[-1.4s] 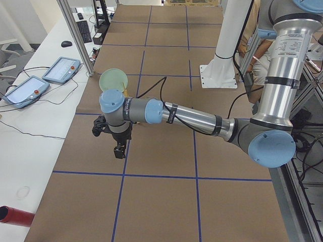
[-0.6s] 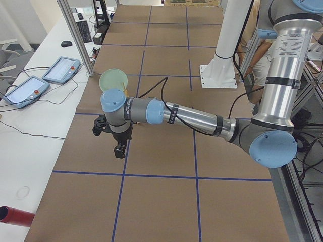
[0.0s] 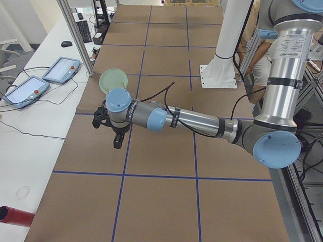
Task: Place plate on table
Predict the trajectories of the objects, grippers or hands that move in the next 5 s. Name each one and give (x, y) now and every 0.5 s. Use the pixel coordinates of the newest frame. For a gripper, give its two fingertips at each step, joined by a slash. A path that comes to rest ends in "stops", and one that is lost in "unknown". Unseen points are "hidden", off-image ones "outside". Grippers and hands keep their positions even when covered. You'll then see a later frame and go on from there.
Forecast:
pale green plate: (114, 82) (114, 82) (114, 82) (114, 82) (114, 82) (114, 82) (113, 82) (113, 82) (112, 80) (113, 74) (115, 63)
black robot gripper: (117, 148)/(119, 146) (116, 128)/(118, 126) (115, 108)/(117, 105) (114, 91)/(116, 89) (112, 87)/(114, 85) (109, 83)/(112, 81) (107, 80)/(110, 78) (106, 80)/(108, 78) (105, 78)/(107, 76) (107, 70)/(109, 69) (110, 57)/(112, 55)

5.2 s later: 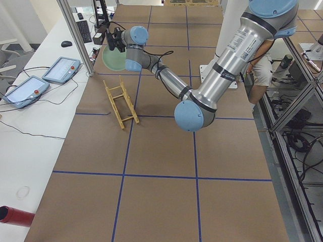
pale green plate: (117, 57) (134, 62) (151, 67) (159, 78) (166, 88) (169, 92) stops
black robot gripper: (112, 50)/(114, 49) (130, 53)/(132, 52) (146, 56)/(148, 55) (153, 68)/(155, 66) (160, 78)/(162, 76) (150, 94)/(152, 92) (127, 114)/(130, 114) (105, 133)/(109, 135) (113, 147)/(117, 148) (119, 155)/(124, 156) (118, 157)/(123, 158)

